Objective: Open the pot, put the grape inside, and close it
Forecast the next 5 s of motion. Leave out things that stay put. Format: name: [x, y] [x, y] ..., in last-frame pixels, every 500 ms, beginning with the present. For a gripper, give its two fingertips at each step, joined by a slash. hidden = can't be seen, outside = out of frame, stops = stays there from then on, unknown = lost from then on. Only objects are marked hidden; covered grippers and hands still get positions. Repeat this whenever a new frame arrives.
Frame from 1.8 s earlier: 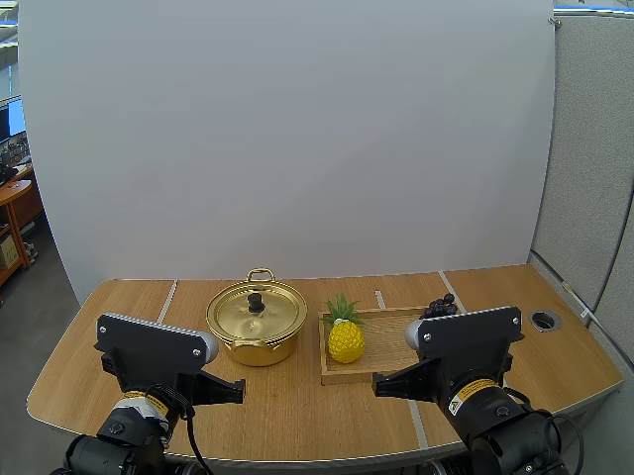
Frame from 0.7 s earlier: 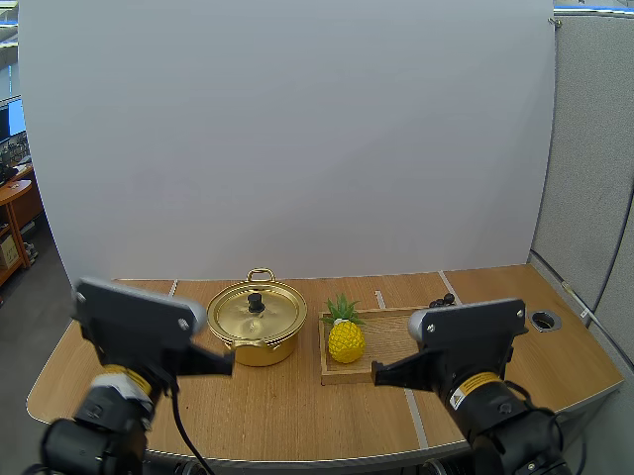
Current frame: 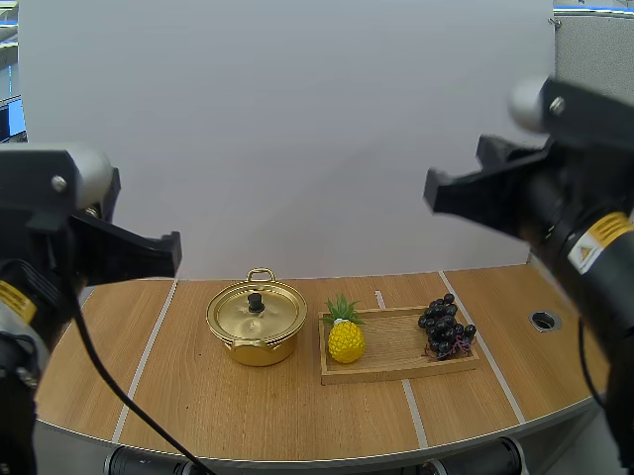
left gripper: [96, 243]/[103, 244] [137, 226]/[143, 227] [178, 208]/[183, 209] [203, 211]/[207, 212] [207, 231]/[227, 208] [220, 265]/[242, 231] [244, 302]/[254, 273] [268, 286]/[257, 266] [261, 313]/[252, 291] [264, 321]/[250, 298] [261, 315]/[253, 301]
right gripper: [505, 203]/[512, 203] [489, 207]/[495, 207] [472, 210]/[478, 210] [465, 224]/[471, 224] [452, 243]/[487, 236] [443, 250]/[498, 239] stops

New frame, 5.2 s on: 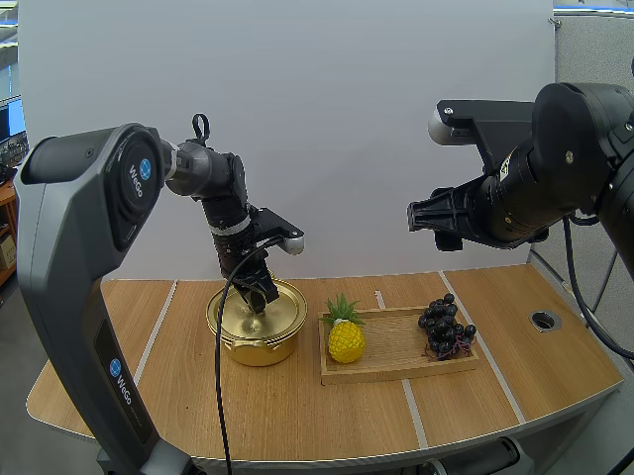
gold pot lid with black knob: [257, 311] [248, 249] [225, 117] [199, 2] hidden hidden hidden hidden hidden hidden hidden
left gripper: [259, 312]/[255, 303] [251, 253]/[248, 244] [242, 170]/[239, 161] outside outside outside outside outside outside outside outside
right gripper: [443, 248]/[498, 237] [443, 248]/[498, 237] [443, 249]/[498, 238] [443, 249]/[498, 238] [463, 252]/[511, 236] [474, 248]/[527, 239] [461, 260]/[513, 254] [454, 265]/[504, 260] [456, 272]/[504, 271] [464, 286]/[506, 290] [438, 310]/[479, 310]

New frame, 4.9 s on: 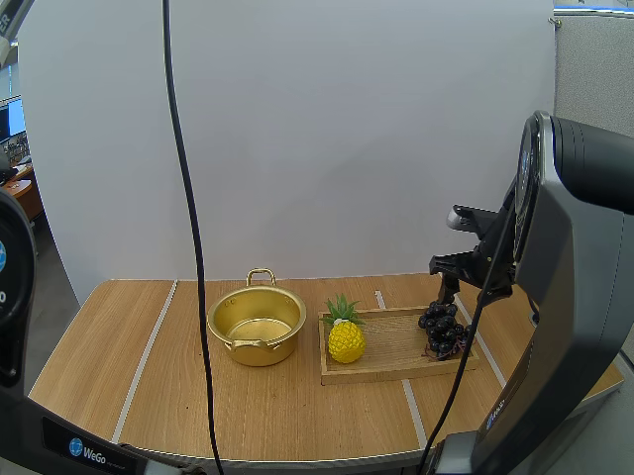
bunch of dark grapes: [446, 328] [446, 328] [446, 328] [446, 328] [446, 328] [446, 330] [442, 324] [442, 227] [438, 186] [389, 194] [339, 202]
right gripper: [442, 309]/[482, 309] [424, 315]/[466, 317] [426, 324]/[467, 323] [423, 331]/[465, 331] [420, 338]/[463, 338] [427, 339]/[457, 339] [423, 332]/[453, 332] [421, 228]/[453, 227] [416, 191]/[444, 177] [367, 204]/[393, 185] [318, 217]/[343, 192]

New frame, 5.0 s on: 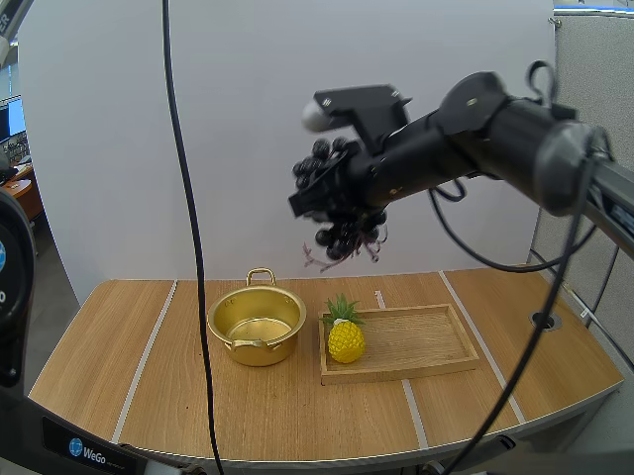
bunch of dark grapes: [339, 202] [300, 241] [276, 271] [266, 277] [257, 305] [255, 316] stops
right gripper: [318, 217]/[343, 192] [284, 258]/[301, 236] [261, 290]/[276, 267] [251, 294]/[268, 272] [243, 321]/[262, 300] [242, 332]/[261, 313] [237, 335]/[265, 314] [229, 331]/[263, 308] [251, 294]/[287, 270] [289, 260]/[328, 237] [324, 241]/[367, 217]

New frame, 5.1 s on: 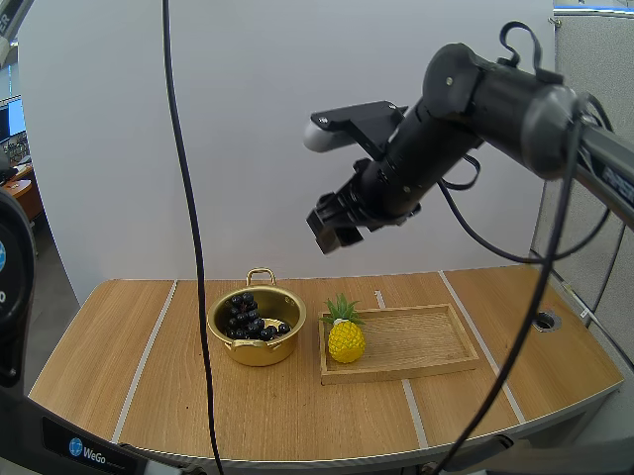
gold pot lid with black knob: hidden hidden hidden [200, 2] [209, 29] [225, 93] [242, 207] [258, 255] [257, 292] [255, 297] [255, 306]
left gripper: outside outside outside outside outside [231, 106]/[228, 97] [244, 209]/[241, 200] [259, 256]/[255, 247] [259, 293]/[255, 284] [258, 298]/[254, 289] [258, 307]/[254, 298]
right gripper: [329, 250]/[371, 223] [393, 284]/[406, 239] [412, 256]/[418, 251] [411, 256]/[417, 251] [410, 256]/[416, 251] [408, 254]/[414, 249] [407, 253]/[413, 248] stops

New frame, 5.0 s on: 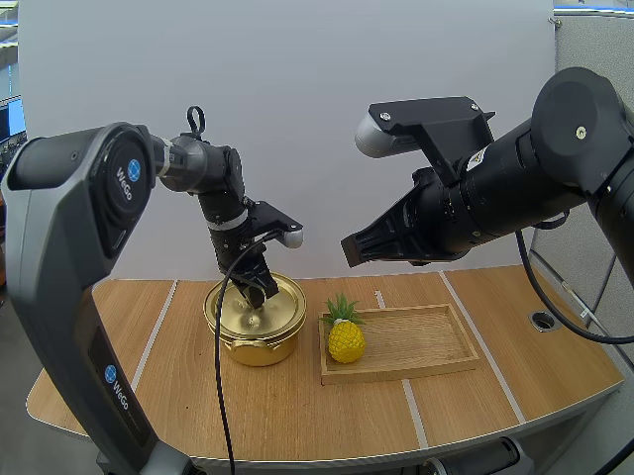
left gripper: [258, 307]/[254, 298] [258, 314]/[254, 304] [258, 314]/[254, 304] [258, 314]/[254, 304] [259, 314]/[254, 303] [264, 316]/[251, 298] [266, 300]/[244, 272] [232, 234]/[236, 198] [199, 168]/[228, 124] [133, 119]/[162, 74] [107, 141]/[147, 100]

